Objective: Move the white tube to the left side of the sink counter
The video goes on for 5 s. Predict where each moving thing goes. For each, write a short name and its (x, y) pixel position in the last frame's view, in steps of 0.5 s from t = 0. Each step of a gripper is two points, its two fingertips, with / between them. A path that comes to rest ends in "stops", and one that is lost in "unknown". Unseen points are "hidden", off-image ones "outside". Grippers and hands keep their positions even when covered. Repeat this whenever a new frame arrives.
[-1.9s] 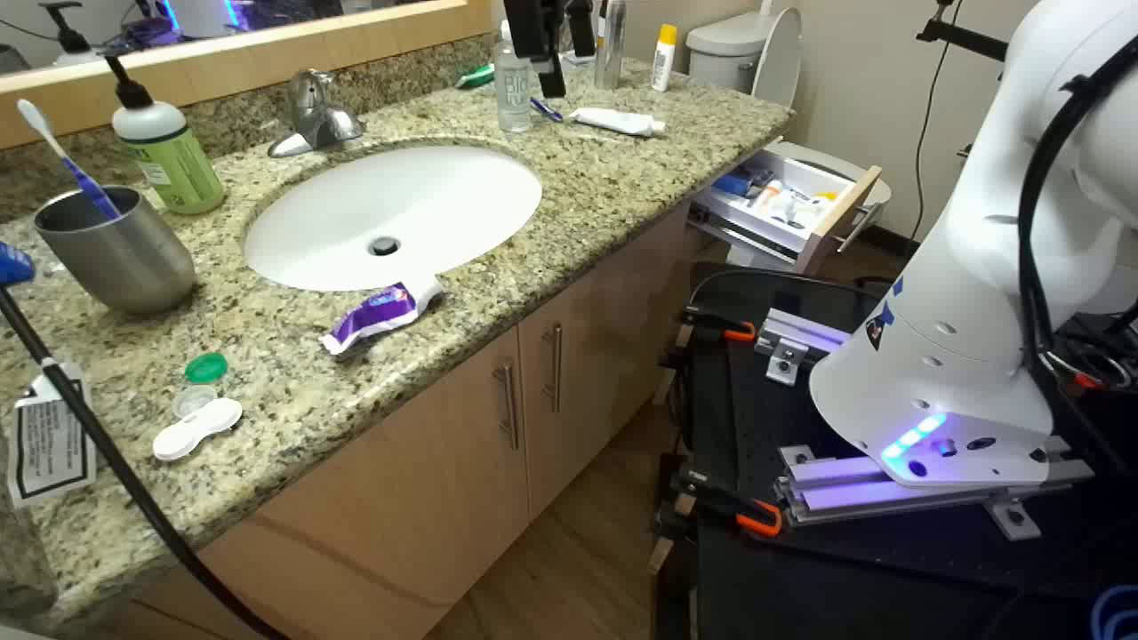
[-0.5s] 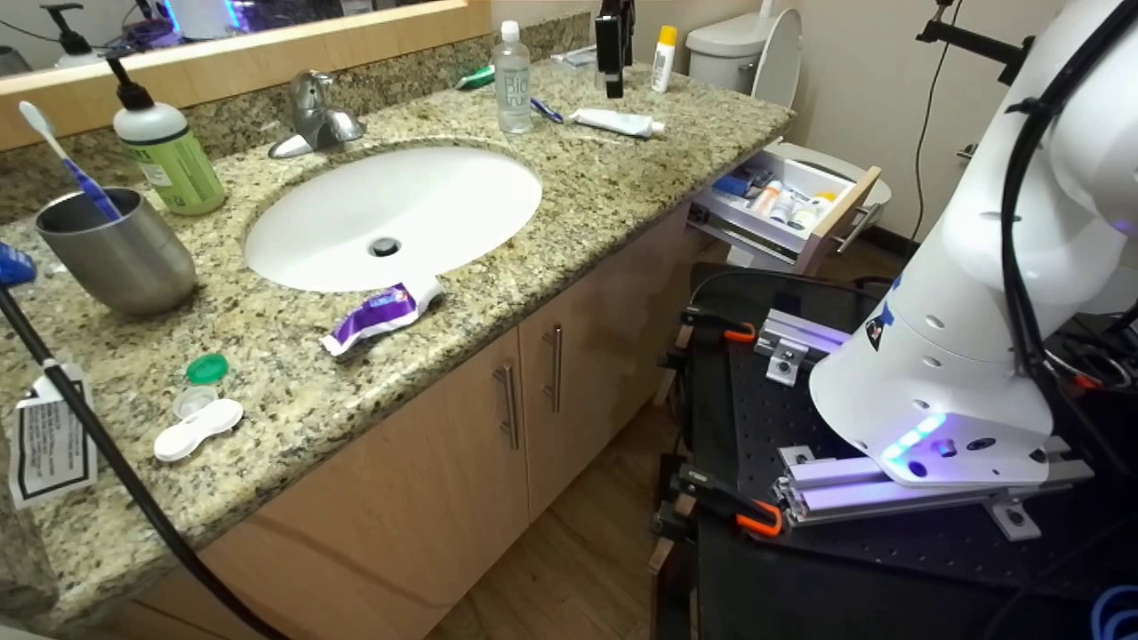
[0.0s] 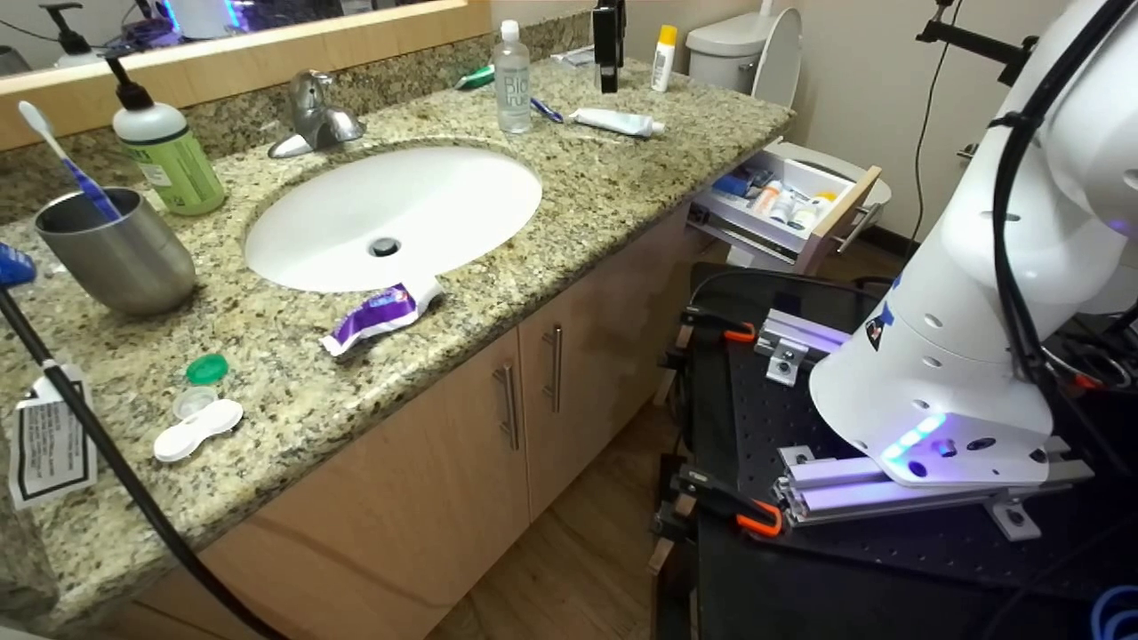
gripper: (614, 66)/(610, 90) (588, 79)/(560, 107) (582, 82)/(553, 110) (627, 82)/(590, 104) (710, 98)/(672, 111) (667, 59)/(636, 78) (637, 102)/(618, 124) (635, 96)/(622, 125) (626, 109)/(614, 133) (618, 117)/(612, 130) (608, 123)/(606, 129)

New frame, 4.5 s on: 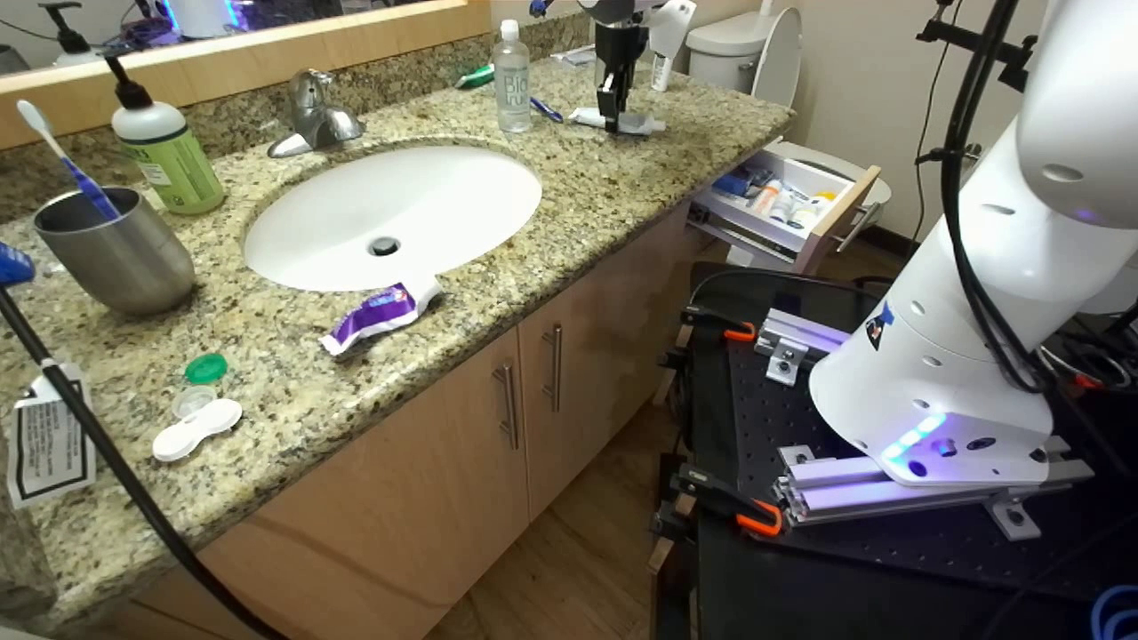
white toothpaste tube: (615, 121) (611, 112) (606, 103) (604, 93) (560, 88) (462, 106) (389, 133) (318, 160) (301, 213) (326, 276) (316, 285)
gripper: (617, 118)/(611, 130) (608, 124)/(606, 130) (611, 124)/(613, 131) (602, 90)/(605, 98) (564, 89)/(570, 98) (446, 97)/(457, 109) (415, 122)/(427, 133) (303, 154)/(319, 164) (304, 197)/(319, 206) (327, 263)/(342, 270) (320, 274)/(335, 281)

